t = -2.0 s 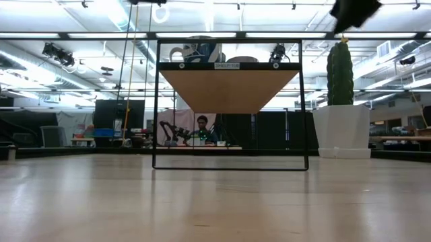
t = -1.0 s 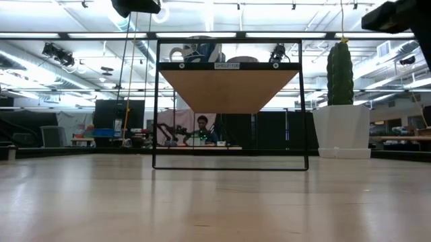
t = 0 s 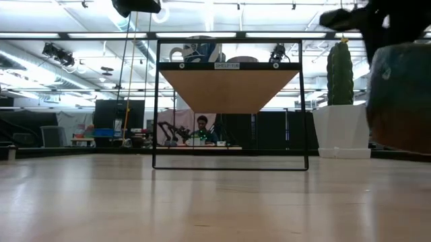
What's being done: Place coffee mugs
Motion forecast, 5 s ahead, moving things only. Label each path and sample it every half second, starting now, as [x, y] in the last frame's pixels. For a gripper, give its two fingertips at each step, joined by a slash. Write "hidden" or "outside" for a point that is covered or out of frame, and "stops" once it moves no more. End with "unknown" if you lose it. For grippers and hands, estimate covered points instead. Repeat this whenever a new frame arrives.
green and brown glazed mug: [411, 98] [397, 123] [376, 127] [366, 128] [366, 128] [366, 128] [366, 128] [349, 116] [326, 72] [298, 43] [268, 43]
robot's left gripper: [163, 11]/outside [163, 11]/outside [162, 12]/outside [162, 12]/outside [162, 12]/outside [161, 13]/outside [161, 13]/[156, 0] [160, 11]/outside [158, 6]/outside outside [158, 1]/outside
robot's right gripper: [383, 75]/[375, 75] [367, 100]/[360, 100] [349, 107]/[337, 106] [352, 98]/[338, 97] [360, 76]/[354, 82] [362, 109]/[356, 111] [366, 125]/[362, 125] [357, 116]/[353, 116] [338, 69]/[334, 70] [308, 35]/[304, 37] [275, 44]/[272, 46]

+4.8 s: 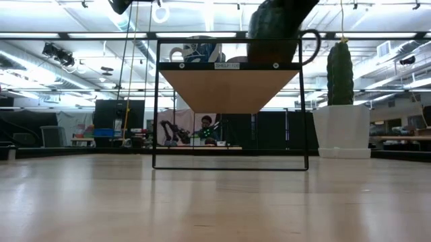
green and brown glazed mug: [277, 39] [259, 49] [253, 52] [248, 54] stops
robot's left gripper: outside [158, 1]/outside [158, 2]/outside [158, 3]/outside [158, 3]/outside [165, 28]/[166, 20] [163, 34]/[161, 26] [161, 34]/[158, 26] [160, 33]/[154, 24] [163, 32]/[157, 27] [173, 34]/[170, 31]
robot's right gripper: [287, 38]/[284, 39] [266, 51]/[264, 52] [260, 56]/[257, 57] [255, 55]/[250, 57] [251, 44]/[247, 47] [255, 17]/[251, 20] [301, 8]/[291, 16] [422, 26]/[402, 38] outside outside outside

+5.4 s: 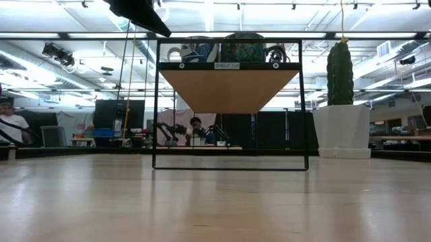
light blue faceted mug: hidden [422, 86] [352, 44] [291, 19] [256, 26] [249, 38] [246, 39] [242, 38] [241, 38] [238, 37] [226, 38]
robot's left gripper: [172, 36]/[169, 33] [172, 36]/[169, 32] [170, 33]/[166, 27] [160, 23]/[152, 6] [158, 10]/outside [176, 19]/[177, 7] [206, 49]/[211, 40] [212, 48]/[216, 40] [212, 46]/[214, 43] [210, 47]/[211, 44] [199, 45]/[200, 43]
robot's right gripper: outside outside [373, 39]/[370, 41] [302, 6]/[300, 8] [266, 21]/[264, 23] [259, 42]/[257, 43] [254, 41]/[253, 43] [249, 37]/[247, 39] [249, 36]/[246, 40] [250, 18]/[244, 28] outside

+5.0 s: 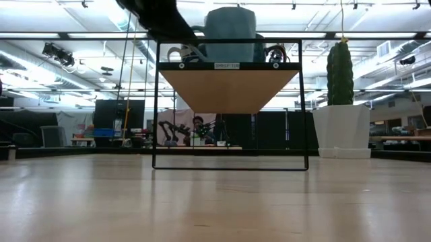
light blue faceted mug: [226, 38] [211, 38] [201, 40] [194, 42] stops
robot's left gripper: [199, 45]/[200, 43] [185, 45]/[185, 42] [174, 46]/[175, 44] [168, 49]/[168, 47] [167, 49]/[168, 45] [163, 32]/[163, 27] [159, 10]/[156, 4] [161, 10]/[159, 4] [161, 10]/[159, 5] [161, 10]/[159, 5] [158, 14]/[156, 9]
robot's right gripper: outside outside outside outside outside outside outside/[327, 1] outside outside outside outside

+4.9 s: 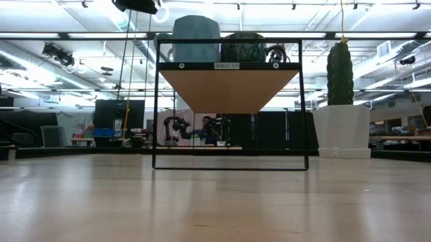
yellow faceted mug: hidden hidden [428, 42] [392, 33] [334, 21] [290, 19] [274, 31] [268, 34] [266, 37] stops
robot's right gripper: outside outside outside [411, 30]/[412, 33] [342, 16]/[342, 18] [294, 14]/[294, 16] [278, 33]/[278, 35] [272, 36]/[272, 39] [271, 38]/[272, 41] [267, 36]/[268, 42] [275, 4]/[275, 10]

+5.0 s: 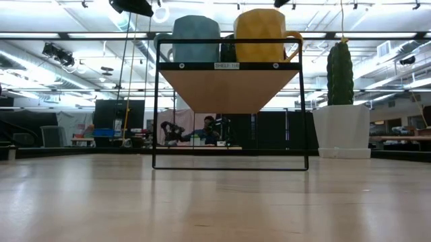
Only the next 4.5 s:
robot's left gripper: [155, 15]/[153, 10] [142, 28]/[139, 23] [133, 38]/[131, 34] [125, 40]/[124, 36] [115, 46]/[113, 42] [114, 52]/[111, 48] stops
robot's right gripper: [275, 4]/[275, 10] outside [322, 6]/[319, 14] [325, 29]/[324, 33] [326, 50]/[325, 53] stops

